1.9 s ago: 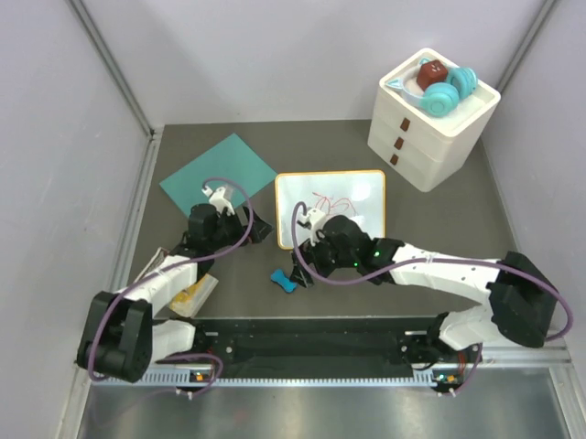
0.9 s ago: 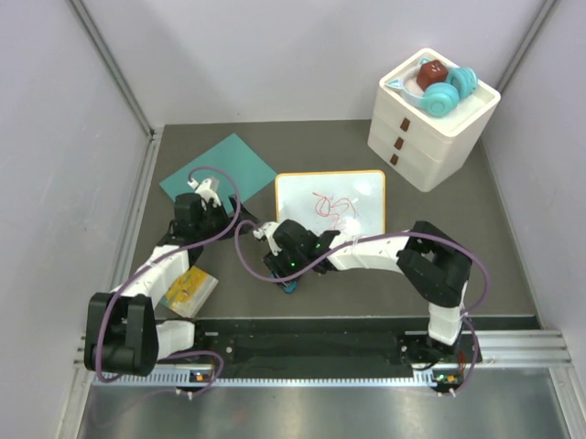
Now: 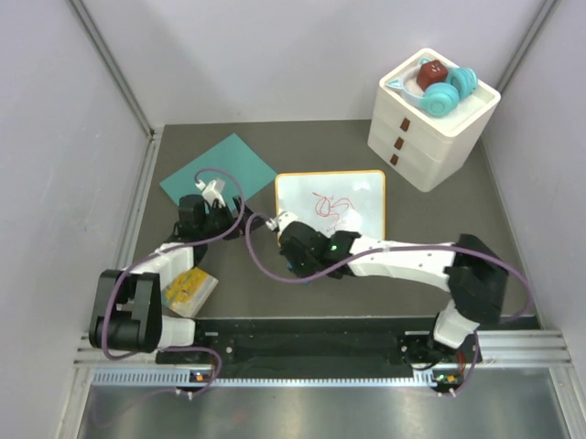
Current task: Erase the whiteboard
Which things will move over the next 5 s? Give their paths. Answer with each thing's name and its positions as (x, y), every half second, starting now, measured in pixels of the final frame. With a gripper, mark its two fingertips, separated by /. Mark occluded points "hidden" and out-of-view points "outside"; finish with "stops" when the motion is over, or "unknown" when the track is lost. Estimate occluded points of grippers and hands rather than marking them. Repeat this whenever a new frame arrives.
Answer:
blue bone-shaped eraser: (298, 273) (337, 232) (338, 229) (341, 226) (343, 226) (347, 225) (349, 227) (351, 225) (346, 220) (339, 220) (345, 217)
robot's left gripper: (249, 226)/(266, 221) (265, 220)/(272, 219) (276, 224)/(280, 223) (284, 233)/(287, 231) (288, 233)/(289, 232) (289, 234)/(289, 234) (293, 236)/(293, 236) stops
robot's right gripper: (296, 267)/(297, 267) (335, 224)/(336, 224) (335, 228)/(336, 228) (342, 217)/(342, 217) (342, 221)/(343, 221) (347, 219)/(348, 219) (352, 221)/(352, 221) (354, 220)/(354, 220) (347, 216)/(348, 216) (338, 217)/(338, 217) (355, 209)/(356, 209)

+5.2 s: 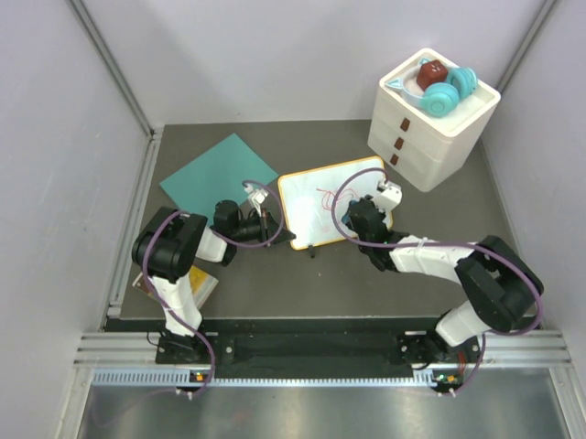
blue bone-shaped eraser: (351, 214) (322, 219) (323, 219) (325, 218) (328, 219) (337, 219) (356, 220) (361, 211) (362, 185) (327, 192) (326, 187)
robot's right gripper: (354, 209)/(355, 210) (321, 219)/(321, 219) (340, 216)/(340, 216) (325, 216)/(326, 216) (324, 220)/(324, 220) (333, 216)/(334, 217) (364, 216)/(364, 216) (364, 207)/(365, 208) (364, 181)/(365, 181) (335, 188)/(335, 189) (322, 184)/(323, 185)

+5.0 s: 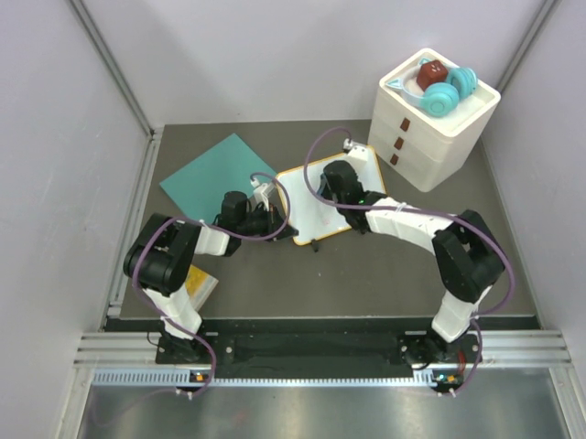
blue bone-shaped eraser: (326, 187) (346, 183) (328, 196) (347, 189) (341, 192) (314, 205) (326, 211) (337, 213) (332, 214) (319, 218) (321, 218)
robot's right gripper: (328, 182)/(328, 182) (345, 179)/(345, 179) (322, 195)/(322, 196) (360, 184)/(360, 185) (343, 187)/(343, 188) (310, 205)/(310, 205) (323, 210)/(323, 210) (365, 205)/(366, 206) (338, 209)/(339, 210) (321, 213)/(322, 214) (322, 214)/(323, 214)

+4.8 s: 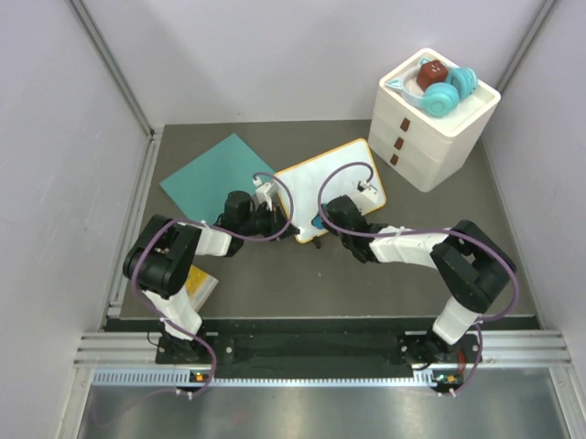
blue bone-shaped eraser: (321, 218) (319, 218) (323, 225) (331, 230) (346, 210) (371, 174) (358, 182) (349, 197) (352, 201) (374, 183) (362, 186)
robot's right gripper: (325, 213)/(326, 213) (321, 214)/(321, 214) (332, 227)/(333, 228) (333, 225)/(334, 226) (348, 207)/(349, 207) (374, 173)/(375, 173) (355, 174)/(356, 175) (352, 193)/(352, 193) (353, 198)/(354, 198) (378, 179)/(378, 180) (372, 182)/(373, 182)

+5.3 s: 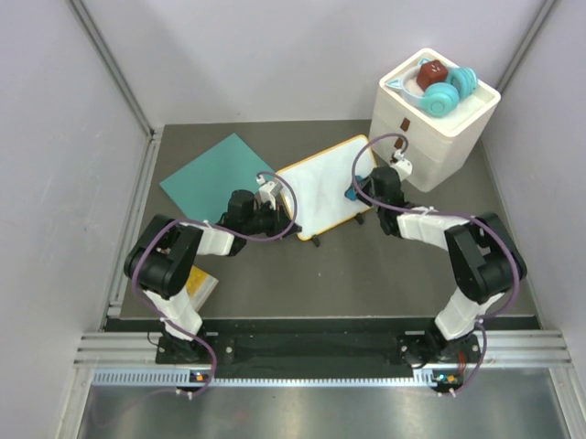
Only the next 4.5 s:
blue bone-shaped eraser: (354, 188) (325, 189) (353, 195) (382, 210) (387, 229) (383, 237) stops
robot's left gripper: (299, 229)/(299, 229) (299, 229)/(299, 229) (299, 229)/(300, 229) (300, 228)/(300, 228) (300, 228)/(301, 228) (300, 228)/(300, 228) (289, 230)/(296, 231) (278, 235)/(293, 238) (269, 239)/(287, 243) (266, 216)/(289, 222)
robot's right gripper: (356, 185)/(356, 185) (312, 188)/(312, 188) (363, 187)/(364, 187) (391, 186)/(391, 186) (390, 227)/(391, 228) (379, 233)/(393, 245) (378, 231)/(395, 246) (378, 230)/(395, 246) (380, 227)/(399, 242) (380, 224)/(403, 239)

